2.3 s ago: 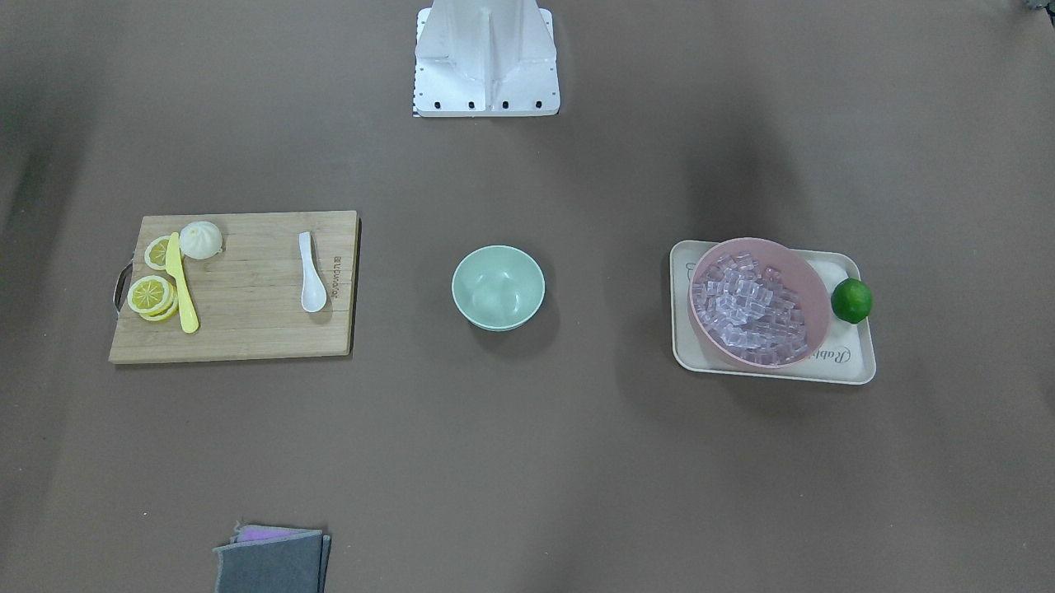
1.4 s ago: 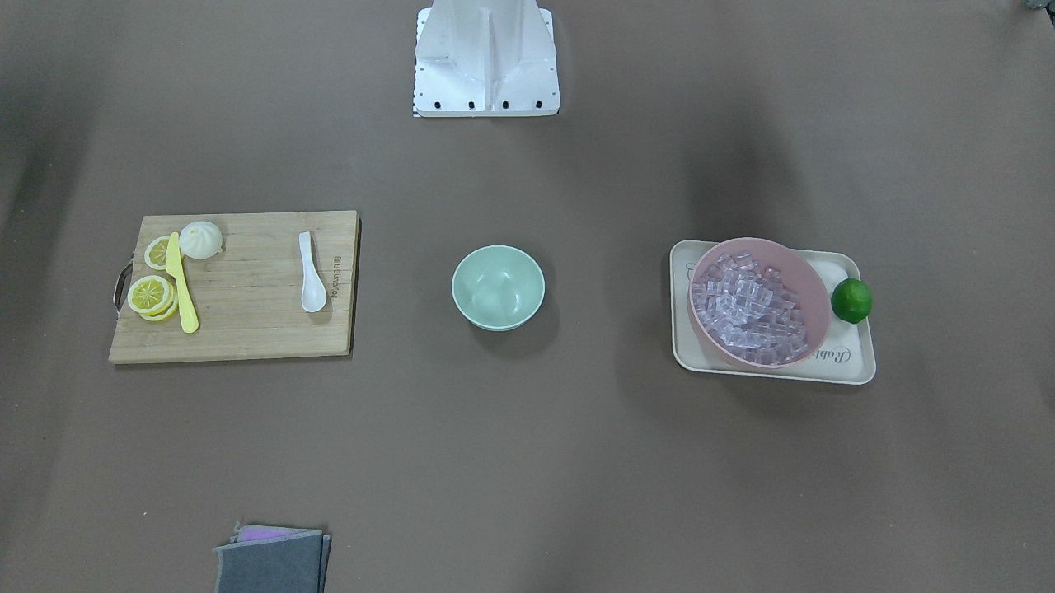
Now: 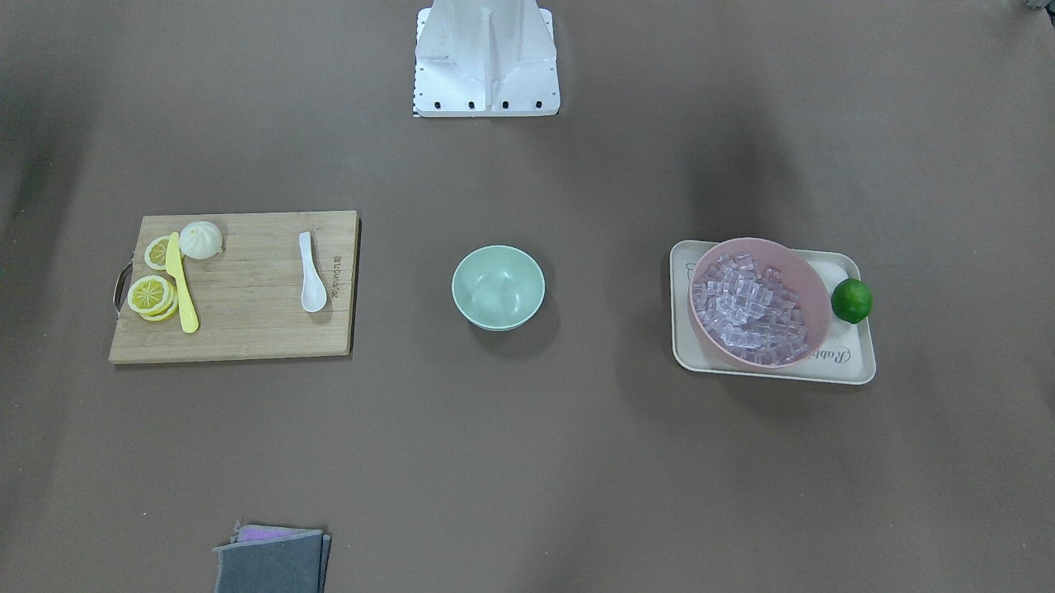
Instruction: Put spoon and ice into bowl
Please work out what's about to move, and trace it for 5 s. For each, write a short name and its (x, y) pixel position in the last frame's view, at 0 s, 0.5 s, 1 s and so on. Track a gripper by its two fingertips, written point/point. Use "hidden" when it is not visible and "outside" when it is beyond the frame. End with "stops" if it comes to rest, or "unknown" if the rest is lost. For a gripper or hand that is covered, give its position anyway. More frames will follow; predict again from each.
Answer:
robot's left gripper: outside outside outside outside outside/(1052, 234) (1003, 284)/(927, 255) (910, 301)/(841, 273) (797, 311)/(734, 294) (775, 324)/(716, 310) (779, 338)/(723, 325) (765, 338)/(731, 329)

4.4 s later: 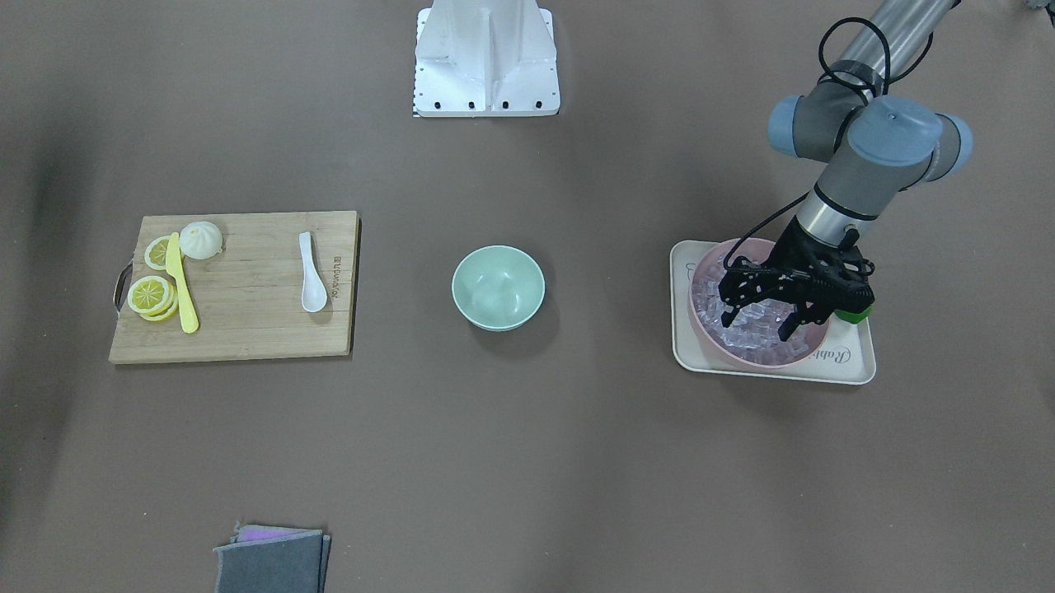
clear ice cube: (747, 315) (747, 317) (745, 319) (738, 322) (734, 322) (735, 319) (755, 314) (750, 312) (671, 301) (592, 291) (533, 284)
robot's left gripper: (779, 337)/(723, 324) (765, 338)/(731, 330) (765, 337)/(729, 327) (752, 331)/(716, 321) (742, 328)/(718, 321) (736, 322)/(717, 316) (754, 314)/(734, 308) (761, 322)/(740, 315) (672, 316)/(651, 310) (570, 300)/(550, 295) (538, 292)/(517, 286)
robot's right gripper: outside outside outside outside outside outside outside outside (140, 269)/(72, 279) (300, 249)/(237, 264) (341, 240)/(286, 257)

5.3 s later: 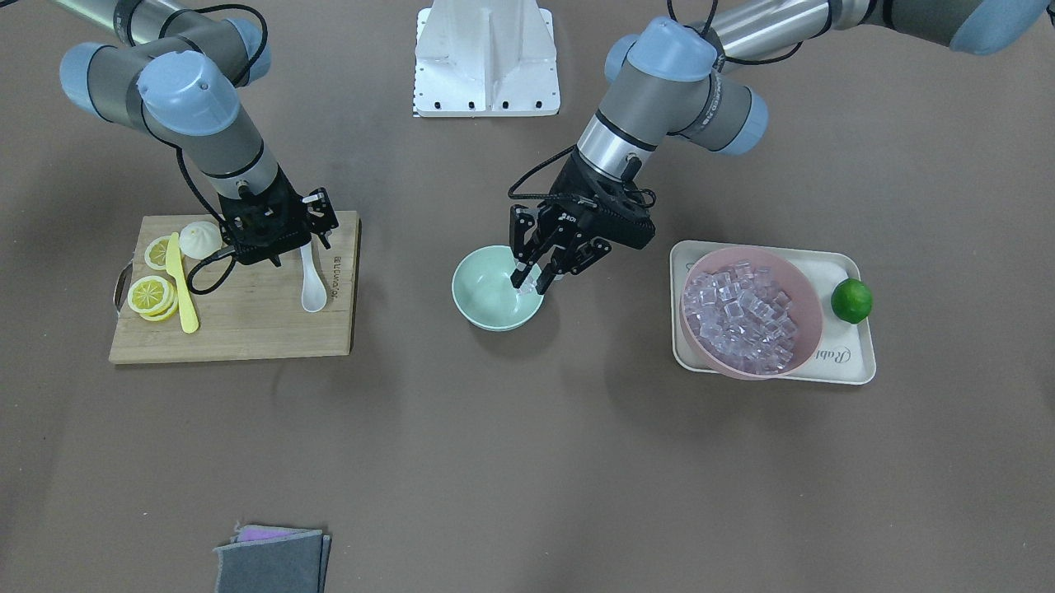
white ceramic spoon: (312, 277) (312, 277) (313, 277) (313, 277) (322, 272) (332, 267) (349, 260) (405, 261) (460, 262) (492, 269) (495, 285)
robot's left gripper: (534, 293)/(514, 287) (534, 293)/(514, 287) (536, 295)/(515, 289) (535, 294)/(515, 289) (532, 293)/(513, 288) (521, 284)/(500, 279) (547, 286)/(492, 270) (673, 296)/(605, 276) (839, 301)/(763, 277) (890, 307)/(814, 285) (896, 311)/(820, 289)
robot's right gripper: (328, 249)/(281, 265) (324, 256)/(282, 269) (317, 264)/(293, 271) (315, 265)/(304, 268) (316, 258)/(305, 261) (327, 251)/(316, 254) (356, 244)/(344, 248) (408, 230)/(397, 233) (466, 243)/(455, 245) (497, 252)/(486, 254) (510, 257)/(478, 263)

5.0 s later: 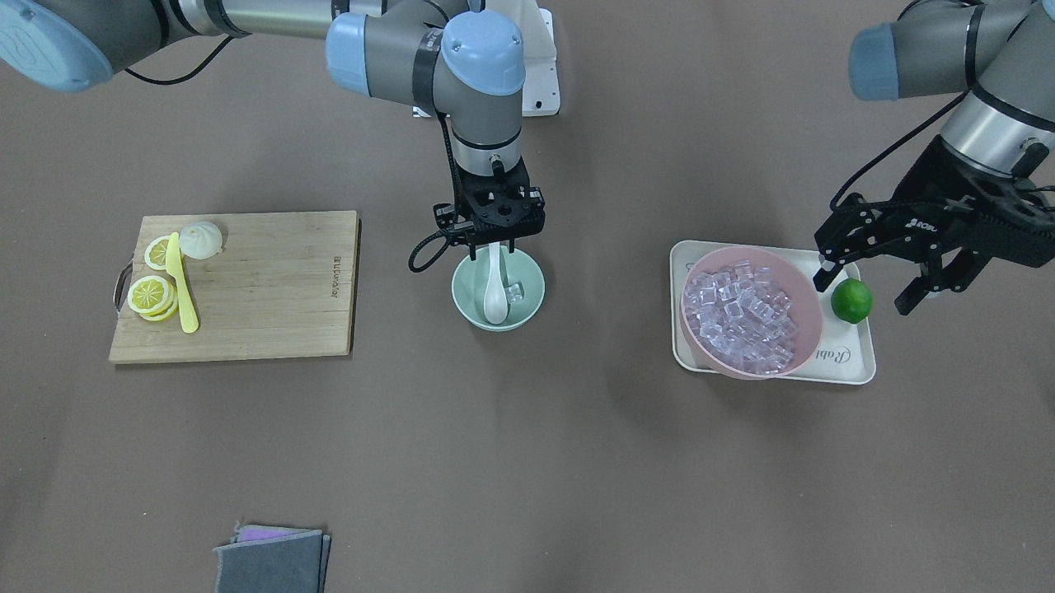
robot's left gripper: (896, 311)/(820, 289) (928, 309)/(853, 287) (984, 309)/(912, 291) (1026, 300)/(954, 287) outside/(1050, 246) outside outside outside outside stops
robot's right gripper: (510, 257)/(478, 263) (427, 228)/(356, 243) (198, 215)/(118, 234) (9, 234)/outside outside outside outside outside outside stops

